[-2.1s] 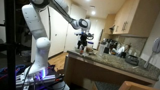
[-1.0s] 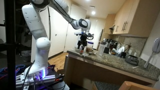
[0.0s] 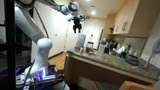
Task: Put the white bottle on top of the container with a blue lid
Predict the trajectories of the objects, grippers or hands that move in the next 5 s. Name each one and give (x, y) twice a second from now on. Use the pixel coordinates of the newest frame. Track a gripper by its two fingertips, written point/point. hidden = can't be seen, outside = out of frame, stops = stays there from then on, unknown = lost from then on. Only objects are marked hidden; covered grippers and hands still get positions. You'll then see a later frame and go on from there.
gripper: (80, 33)/(76, 33) (80, 35)/(77, 34) (84, 39)/(81, 38) (84, 39)/(81, 38) (84, 42)/(81, 40) (84, 43)/(82, 41) (84, 47)/(82, 44) (84, 49)/(81, 47) (83, 49)/(80, 46) (85, 49)/(82, 47) (85, 49)/(82, 47)

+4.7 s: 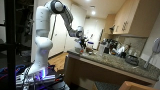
small white bottle with orange label: (82, 50) (82, 50) (81, 45) (80, 40) (81, 37) (84, 31) (88, 27) (92, 28) (94, 31) (95, 35) (94, 37)
gripper: (85, 49)/(82, 47) (84, 49)/(82, 48) (83, 48)/(82, 47) (81, 38)/(79, 38) (82, 36)/(81, 35) (86, 27)/(85, 27) (89, 26)/(88, 26) (93, 27)/(93, 26) (95, 29)/(94, 28) (96, 35)/(96, 34) (95, 37)/(95, 36)

